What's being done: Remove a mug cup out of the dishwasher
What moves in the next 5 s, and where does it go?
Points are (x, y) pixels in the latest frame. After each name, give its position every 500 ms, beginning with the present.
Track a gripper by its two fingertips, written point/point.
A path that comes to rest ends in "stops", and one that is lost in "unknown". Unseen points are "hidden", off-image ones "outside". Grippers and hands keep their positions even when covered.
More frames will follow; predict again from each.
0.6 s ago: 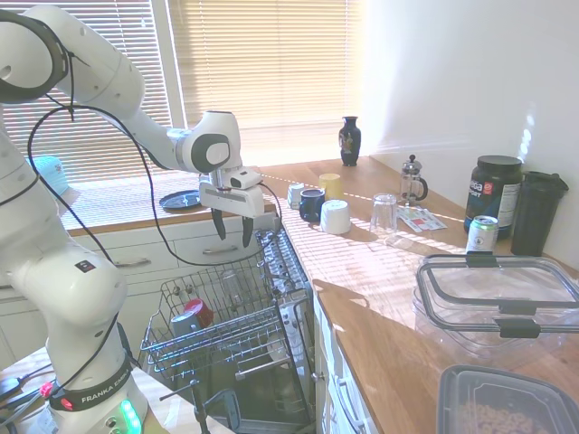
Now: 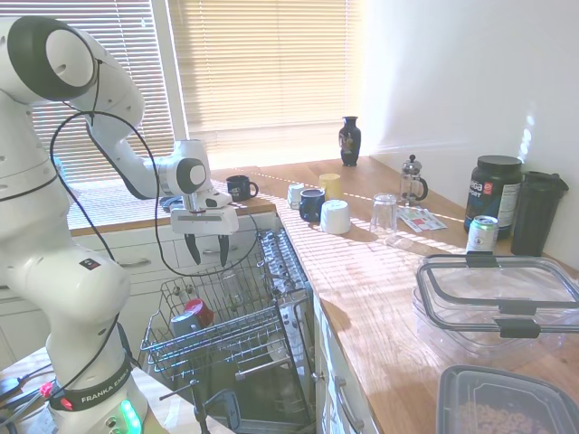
gray mug: (186, 325) (186, 325) (186, 325) (186, 325) (186, 325) (186, 325) (186, 325) (185, 322) (185, 313) (194, 288) (220, 251)
gripper: (224, 265)/(200, 264) (203, 284)/(179, 289) (200, 309)/(173, 317) (206, 324)/(180, 332) (206, 329)/(181, 338) (207, 330)/(184, 338) (202, 332)/(191, 336) (192, 333)/(190, 334) (191, 321)/(191, 322) (201, 295)/(201, 295) (222, 256)/(221, 256)

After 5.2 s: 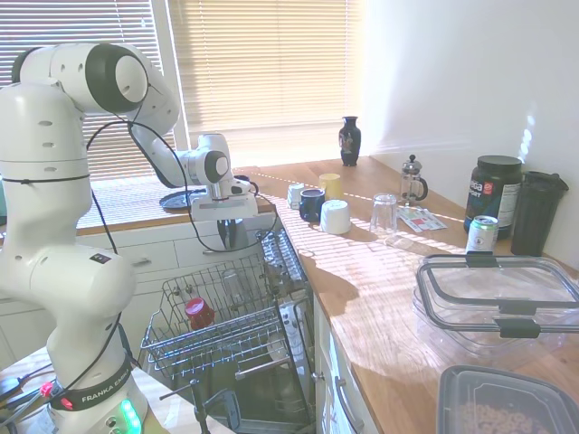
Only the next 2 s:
gray mug: (233, 235) (266, 221) (283, 220) (302, 221) (307, 222)
gripper: (235, 243)/(235, 243) (261, 232)/(260, 232) (274, 228)/(274, 227) (298, 234)/(298, 234) (301, 233)/(300, 232)

